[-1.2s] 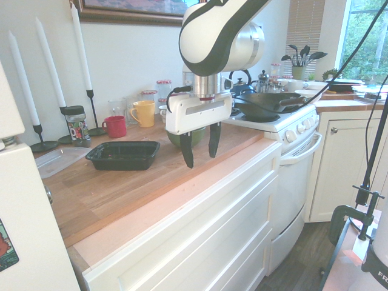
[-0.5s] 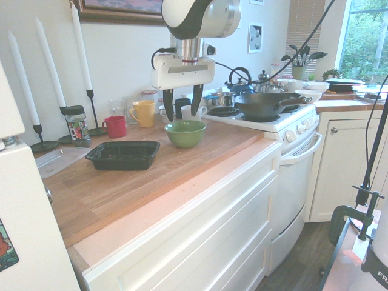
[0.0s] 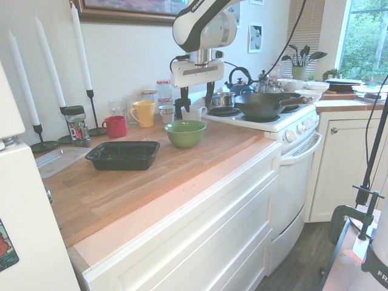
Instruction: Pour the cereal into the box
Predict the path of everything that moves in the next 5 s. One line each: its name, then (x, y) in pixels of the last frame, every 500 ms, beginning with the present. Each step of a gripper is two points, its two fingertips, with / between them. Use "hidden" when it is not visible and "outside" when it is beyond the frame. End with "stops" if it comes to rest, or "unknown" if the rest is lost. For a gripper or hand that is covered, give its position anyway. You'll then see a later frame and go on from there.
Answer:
green bowl: (186, 133) (186, 133) (186, 133) (186, 133) (186, 133) (181, 131) (174, 124) (154, 105) (135, 114) stops
robot gripper: (187, 112)/(207, 109) (191, 122)/(210, 122) (193, 131)/(211, 133) (192, 133)/(207, 135) (194, 133)/(202, 135) (192, 130)/(197, 131) (187, 120)/(192, 121) (168, 100)/(174, 100) (148, 108)/(155, 106) (146, 106)/(151, 103) (144, 103)/(148, 100)

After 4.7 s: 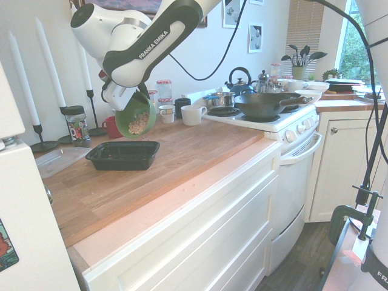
green bowl: (136, 115) (133, 116) (131, 118) (130, 120) (130, 118) (139, 106) (160, 112) (180, 118) (186, 130) stops
tan cereal: (139, 124) (135, 135) (131, 145) (128, 156) stops
robot gripper: (145, 102)/(150, 100) (143, 103)/(147, 100) (141, 104)/(144, 101) (139, 106)/(142, 102) (140, 103)/(144, 100) (150, 95)/(155, 93) (171, 106)/(176, 107) (192, 118)/(197, 121) (196, 129)/(201, 132) (195, 128)/(201, 131) (194, 125)/(203, 125)

